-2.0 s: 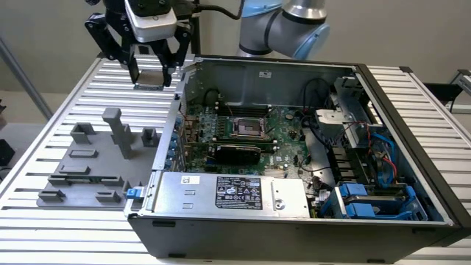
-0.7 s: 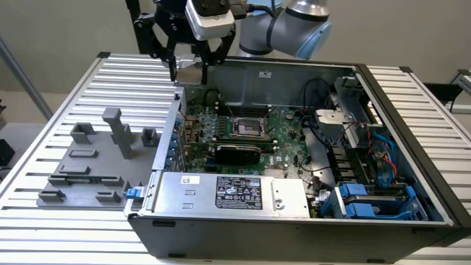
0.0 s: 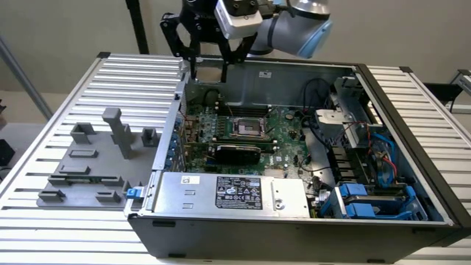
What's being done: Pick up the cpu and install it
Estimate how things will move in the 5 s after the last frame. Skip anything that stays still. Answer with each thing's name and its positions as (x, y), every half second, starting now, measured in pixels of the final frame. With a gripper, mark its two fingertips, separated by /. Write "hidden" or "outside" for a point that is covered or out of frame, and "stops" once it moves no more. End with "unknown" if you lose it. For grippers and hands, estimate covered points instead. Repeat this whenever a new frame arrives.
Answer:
square silver CPU: (209, 74) (222, 74) (234, 73) (243, 71) (251, 70) (256, 70) stops
gripper: (223, 79)/(198, 77) (236, 78)/(211, 76) (246, 77)/(222, 75) (256, 75)/(232, 73) (264, 73)/(241, 72) (268, 73)/(246, 71) stops

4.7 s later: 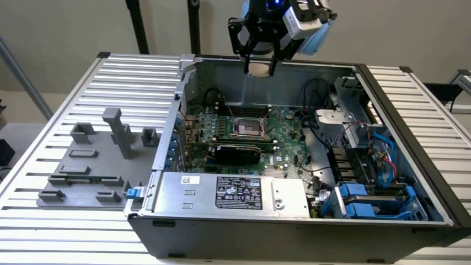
square silver CPU: (258, 70) (259, 71) (259, 72) (259, 73) (259, 74) (259, 76) (259, 78) (258, 80) (258, 83) (258, 85) (258, 89)
gripper: (269, 73)/(248, 71) (270, 75)/(248, 72) (270, 76)/(248, 72) (270, 78)/(249, 73) (270, 80)/(249, 74) (270, 82)/(250, 75) (269, 84)/(251, 76) (269, 87)/(251, 78) (268, 90)/(252, 80) (268, 93)/(253, 82) (267, 95)/(254, 84)

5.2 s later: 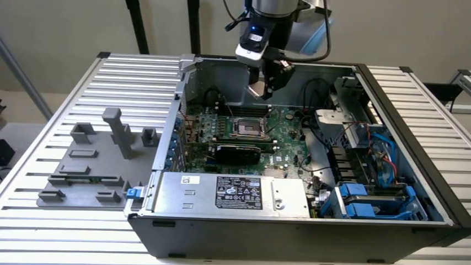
square silver CPU: (258, 90) (257, 92) (256, 94) (255, 95) (254, 97) (254, 98) (254, 101) (254, 105) (254, 108) (253, 111) (252, 114)
gripper: (267, 96)/(254, 85) (266, 99)/(255, 87) (265, 102)/(255, 89) (264, 104)/(255, 91) (262, 106)/(254, 93) (260, 107)/(253, 94) (259, 110)/(254, 97) (258, 113)/(254, 100) (257, 116)/(254, 103) (255, 119)/(254, 106) (251, 121)/(251, 108)

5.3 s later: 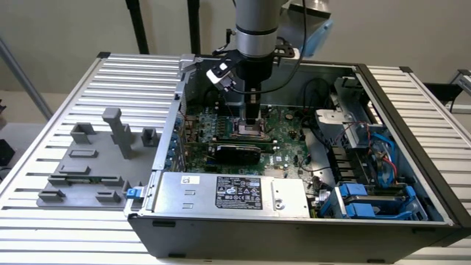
square silver CPU: (251, 116) (251, 120) (250, 124) stops
gripper: (251, 123)/(250, 110) (250, 127)/(250, 114) (250, 133)/(250, 121) stops

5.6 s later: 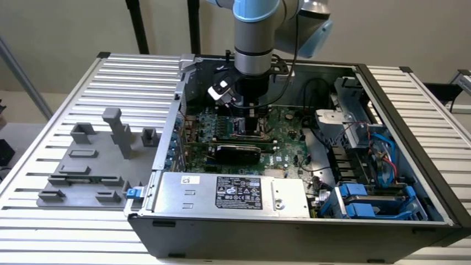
gripper: (249, 135)/(249, 122) (249, 135)/(249, 122) (250, 135)/(249, 121) (250, 134)/(249, 120) (250, 131)/(249, 117) (250, 126)/(250, 118) (250, 124)/(250, 120) stops

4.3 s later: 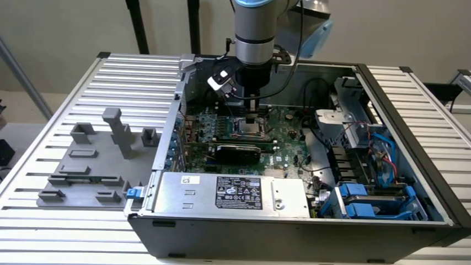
metal CPU socket retention bracket: (266, 118) (266, 118) (266, 118) (266, 118) (266, 118) (266, 118) (266, 118) (266, 118) (263, 119) (259, 120) (255, 120)
gripper: (250, 122)/(250, 122) (250, 122)/(250, 122) (255, 122)/(255, 122) (263, 118)/(263, 118) (272, 112)/(272, 111) (282, 107)/(282, 107) (289, 108)/(289, 108) (289, 111)/(289, 111) (285, 113)/(285, 113) (277, 113)/(277, 113) (269, 113)/(269, 113)

